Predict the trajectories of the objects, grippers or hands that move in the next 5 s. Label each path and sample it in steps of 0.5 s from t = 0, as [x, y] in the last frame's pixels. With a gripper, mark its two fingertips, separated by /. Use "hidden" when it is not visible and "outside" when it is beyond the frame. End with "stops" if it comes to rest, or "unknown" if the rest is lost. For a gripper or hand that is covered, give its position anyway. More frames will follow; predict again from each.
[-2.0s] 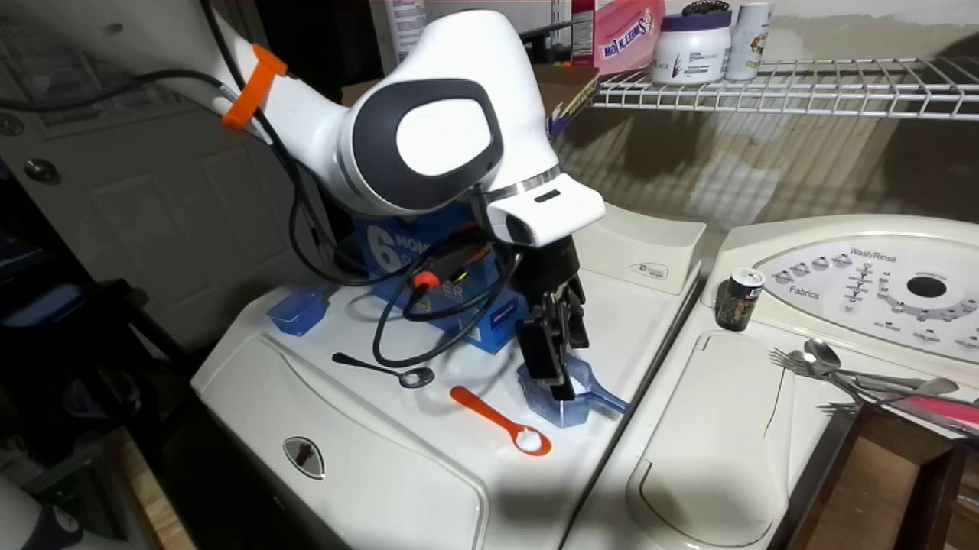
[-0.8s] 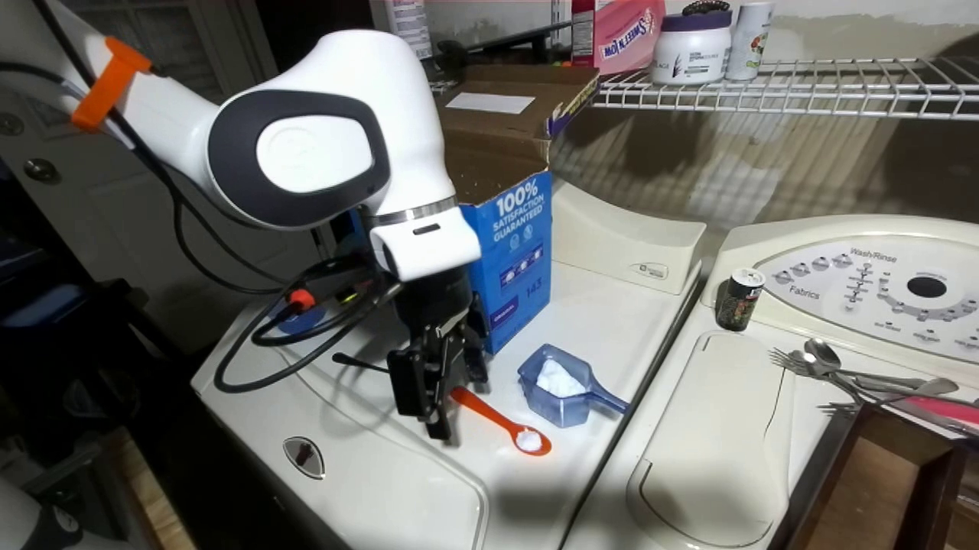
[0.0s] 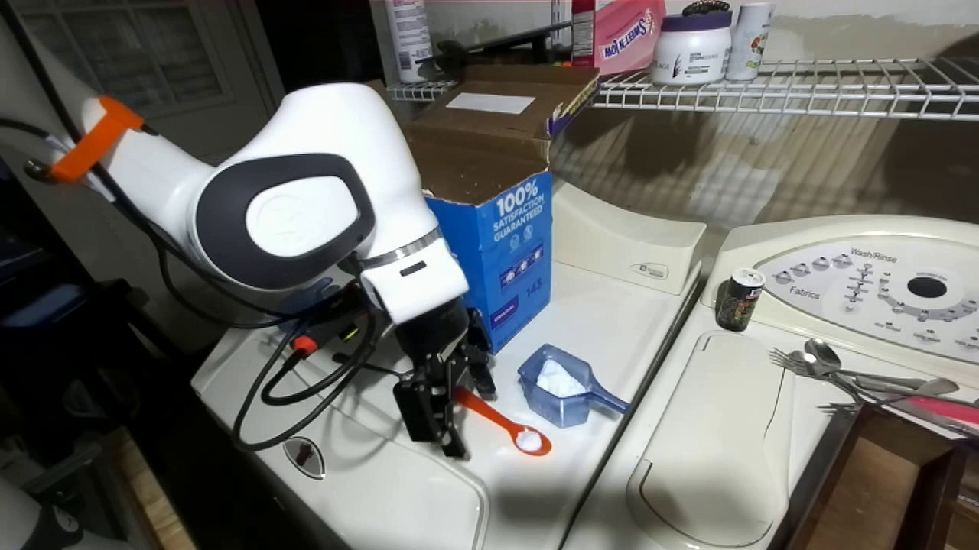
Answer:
gripper: [458, 452]/[487, 395] [467, 457]/[492, 400] [484, 450]/[506, 396] [494, 441]/[511, 391] [503, 438]/[515, 402] [509, 433]/[517, 407] [510, 433]/[519, 405] [499, 437]/[517, 390] [503, 425]/[513, 401] [507, 419]/[511, 410] [508, 420]/[512, 411]

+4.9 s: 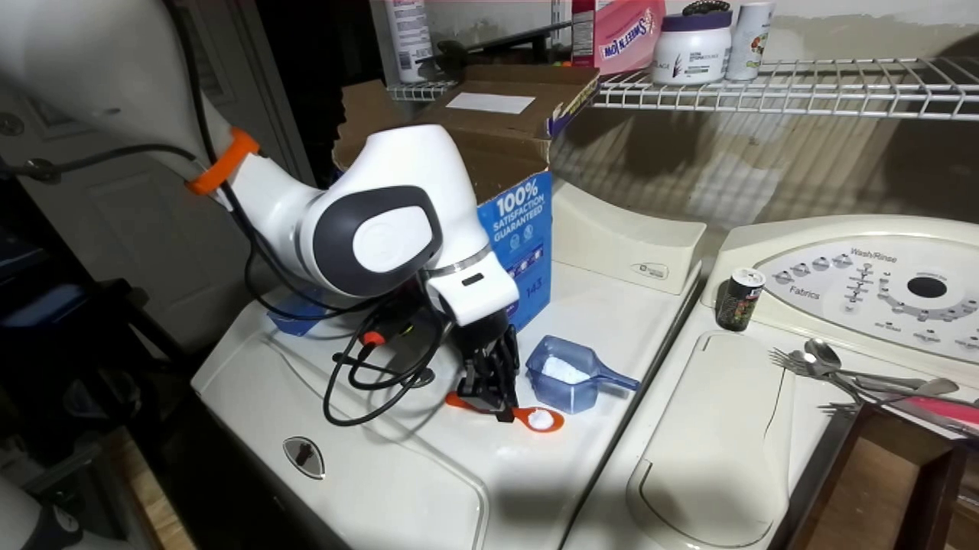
orange plastic spoon: [506, 411] [513, 397] [519, 348] [526, 291] [529, 240] [520, 194] [492, 154] [467, 135] [453, 139] [450, 134] [454, 113]
gripper: [508, 419]/[511, 410] [515, 409]/[519, 399] [524, 362]/[527, 353] [533, 304]/[532, 297] [543, 240]/[539, 236] [540, 195]/[533, 194] [516, 145]/[507, 147] [479, 132]/[470, 137] [472, 135]/[462, 141] [462, 132]/[453, 140] [466, 110]/[459, 122]

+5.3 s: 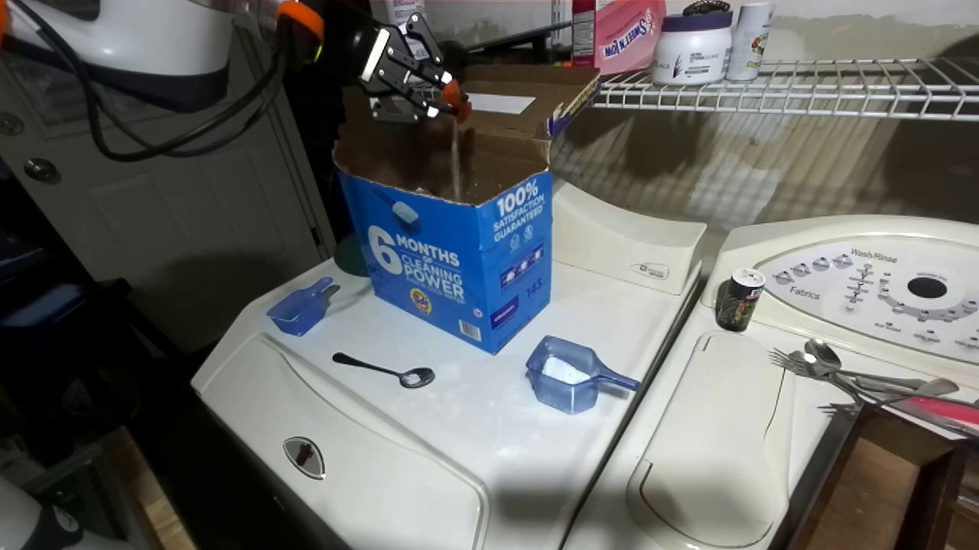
orange plastic spoon: [456, 101] [456, 90] [458, 87] [458, 90] [448, 130] [436, 151] [436, 166] [436, 185] [437, 212] [433, 247] [422, 297]
gripper: [465, 100]/[460, 113] [462, 94]/[458, 106] [462, 94]/[459, 105] [466, 95]/[462, 107] [462, 134]/[454, 145] [451, 149]/[441, 159] [448, 164]/[438, 171] [455, 180]/[446, 186] [456, 214]/[449, 216] [452, 236]/[447, 236] [430, 301]/[426, 297]

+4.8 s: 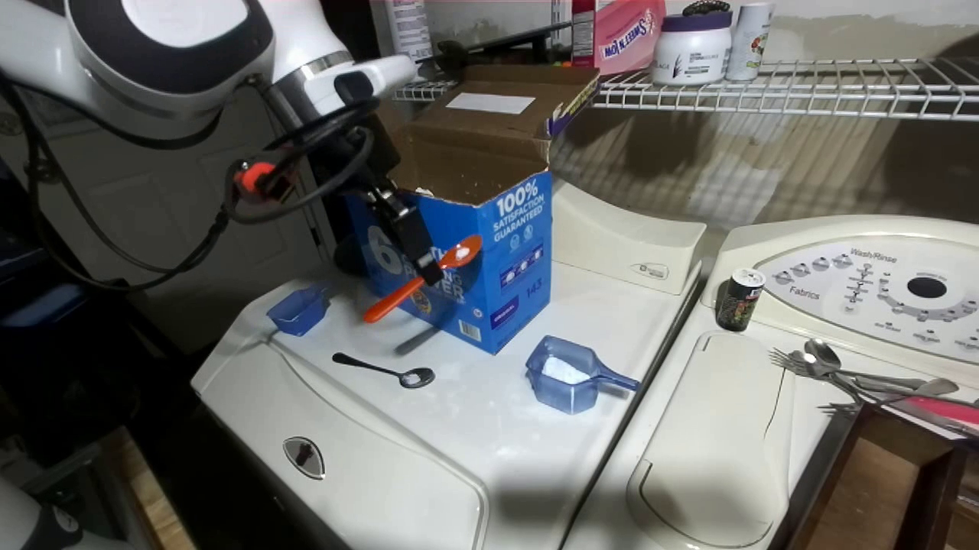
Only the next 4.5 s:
orange plastic spoon: [424, 280] [419, 324] [415, 368] [416, 402] [439, 393] [461, 385] [475, 381] [479, 387] stops
gripper: [438, 279]/[433, 276] [419, 336]/[416, 330] [410, 395]/[409, 387] [424, 410]/[423, 402] [447, 404]/[446, 396] [467, 392]/[466, 384] [481, 388]/[479, 381] [487, 393]/[484, 379] [492, 390]/[484, 357] [485, 338]/[477, 302]

